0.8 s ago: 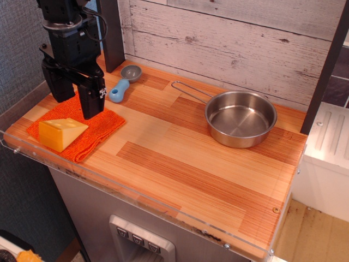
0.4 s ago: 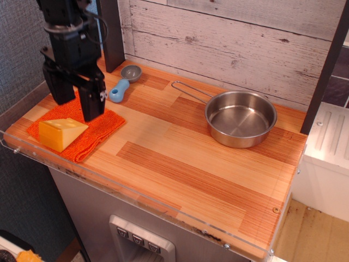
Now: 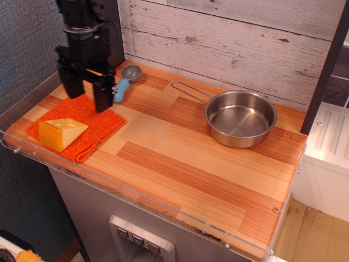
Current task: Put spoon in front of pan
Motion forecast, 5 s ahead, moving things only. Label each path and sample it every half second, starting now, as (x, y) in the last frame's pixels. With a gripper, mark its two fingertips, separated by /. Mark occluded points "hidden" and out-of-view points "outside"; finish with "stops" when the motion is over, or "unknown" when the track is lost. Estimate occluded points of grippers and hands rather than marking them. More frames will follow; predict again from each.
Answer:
blue-handled gray spoon: (125, 83) (125, 83) (125, 83) (125, 82) (129, 49) (171, 109) (217, 174) (219, 179) (217, 181) stops
black robot gripper: (77, 95)/(103, 110) (92, 89)/(120, 98) (101, 93)/(126, 100) (107, 94)/(124, 100) (111, 70)/(126, 74) (150, 130)/(167, 141) (194, 194)/(214, 210) (197, 199)/(218, 213) (182, 171)/(216, 194) (122, 121)/(159, 148) (80, 115)/(115, 134)

